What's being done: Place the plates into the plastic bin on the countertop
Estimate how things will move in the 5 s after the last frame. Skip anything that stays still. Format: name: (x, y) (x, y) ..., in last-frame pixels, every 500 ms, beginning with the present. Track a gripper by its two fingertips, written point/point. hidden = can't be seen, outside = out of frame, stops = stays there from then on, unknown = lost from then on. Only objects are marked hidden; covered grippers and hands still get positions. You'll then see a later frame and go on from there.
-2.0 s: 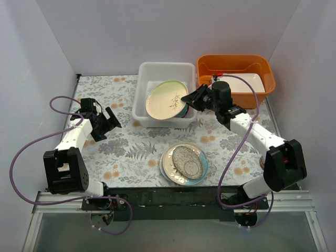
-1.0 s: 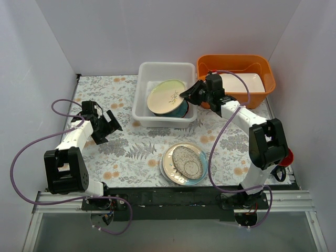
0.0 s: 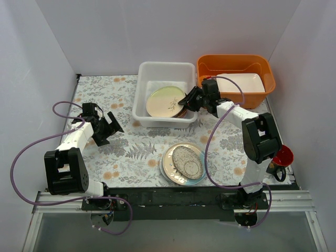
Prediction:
robot's left gripper: (109, 142)/(123, 131) (109, 141)/(123, 130) (109, 141)/(123, 130) (109, 141)/(123, 130) (112, 136)/(126, 126) (123, 133)/(137, 123) (143, 135)/(157, 127) (156, 138)/(172, 132) (161, 142)/(177, 137) (162, 144)/(178, 138) (162, 146)/(178, 140)
robot's right gripper: (180, 103)/(183, 106) (178, 102)/(184, 107) (181, 97)/(190, 104) (180, 94)/(191, 101) (180, 91)/(191, 98) (179, 107)/(189, 112) (184, 115)/(193, 119) (193, 132)/(201, 135) (198, 147)/(204, 148) (202, 158)/(206, 159) (201, 165)/(205, 166)

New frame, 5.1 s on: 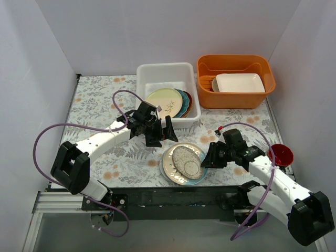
small speckled plate: (187, 163) (187, 163) (188, 161) (190, 160) (189, 156) (188, 151) (185, 142) (180, 133) (172, 118) (167, 104) (168, 98)
robot's left gripper: (162, 146)/(178, 141) (162, 146)/(178, 141) (162, 147)/(178, 142) (162, 146)/(178, 141) (159, 144)/(174, 139) (149, 141)/(162, 133) (148, 144)/(159, 135) (149, 145)/(159, 136) (148, 149)/(159, 140) (148, 153)/(158, 143) (149, 152)/(159, 142)
robot's right gripper: (201, 165)/(205, 166) (200, 166)/(204, 167) (201, 166)/(201, 166) (202, 164)/(202, 164) (202, 160)/(202, 160) (201, 155)/(201, 155) (198, 145)/(198, 145) (194, 138)/(194, 138) (186, 125)/(186, 125) (177, 103)/(177, 103) (181, 102)/(181, 102)

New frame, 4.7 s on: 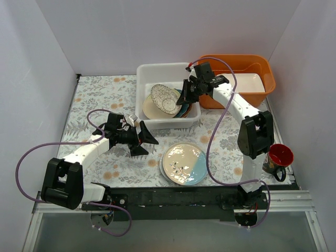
small speckled plate: (166, 99) (169, 97) (171, 102) (163, 105) (154, 107) stops
robot's left gripper: (149, 153)/(158, 143) (149, 154)/(159, 144) (149, 155)/(158, 145) (149, 153)/(158, 143) (153, 153)/(163, 144) (154, 154)/(165, 146) (154, 154)/(165, 145) (156, 155)/(167, 147) (158, 158)/(170, 150) (160, 159)/(172, 151) (163, 160)/(175, 153)
robot's right gripper: (178, 103)/(178, 103) (182, 102)/(182, 102) (183, 108)/(183, 108) (178, 105)/(185, 107) (179, 97)/(189, 99) (182, 109)/(192, 111) (193, 129)/(203, 131) (198, 146)/(208, 148) (203, 158)/(212, 160) (206, 163)/(208, 163) (206, 163)/(206, 163)

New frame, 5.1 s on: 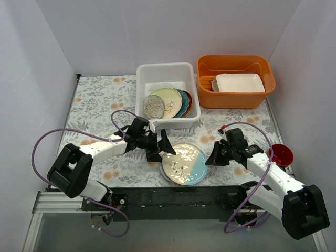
cream and blue plate: (185, 164) (185, 164) (188, 165) (190, 165) (189, 162) (189, 159) (189, 158) (190, 156) (189, 155) (189, 153) (188, 146)
robot's left gripper: (164, 161)/(176, 153) (168, 163)/(177, 158) (172, 164)/(175, 163) (175, 162)/(177, 162) (175, 161)/(177, 160) (176, 157)/(178, 156) (176, 157)/(178, 156) (176, 155)/(178, 155) (176, 155)/(178, 154) (176, 153)/(177, 152) (175, 147)/(177, 146)
robot's right gripper: (206, 163)/(206, 163) (206, 163)/(206, 163) (207, 164)/(207, 164) (209, 167)/(209, 167) (207, 165)/(209, 166) (202, 161)/(208, 162) (198, 159)/(210, 162) (198, 156)/(210, 159) (197, 155)/(210, 157) (198, 155)/(210, 158) (198, 152)/(211, 154)

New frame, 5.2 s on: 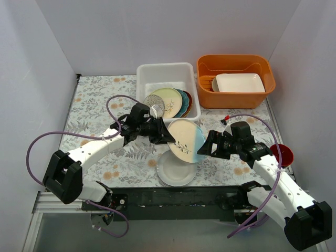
cream and blue plate: (186, 141) (177, 129) (169, 119) (164, 110) (160, 100) (161, 95) (164, 95) (165, 97) (163, 100) stops
robot's left gripper: (174, 141)/(175, 140) (164, 131)/(166, 130) (156, 121)/(157, 120) (149, 110)/(151, 109) (148, 104)/(149, 103) (150, 97)/(152, 96) (152, 97)/(153, 96) (153, 100)/(154, 99) (149, 109)/(157, 100) (143, 103)/(155, 94) (140, 111)/(153, 103)
robot's right gripper: (198, 152)/(211, 155) (198, 152)/(211, 155) (198, 154)/(211, 157) (198, 154)/(210, 157) (198, 157)/(210, 160) (198, 157)/(210, 161) (198, 157)/(210, 161) (198, 157)/(210, 161) (198, 159)/(210, 162) stops

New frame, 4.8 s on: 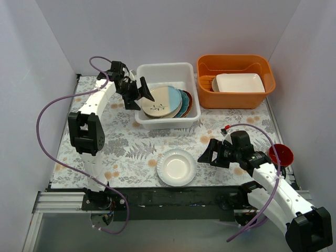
robot's left gripper: (140, 109)/(154, 101) (137, 109)/(151, 102) (140, 126)/(154, 119) (150, 152)/(161, 146) (154, 163)/(161, 158) (158, 167)/(164, 164) (160, 169)/(164, 167) (166, 167)/(167, 167) (164, 167)/(165, 166) (163, 166)/(164, 166) (162, 163)/(163, 163)

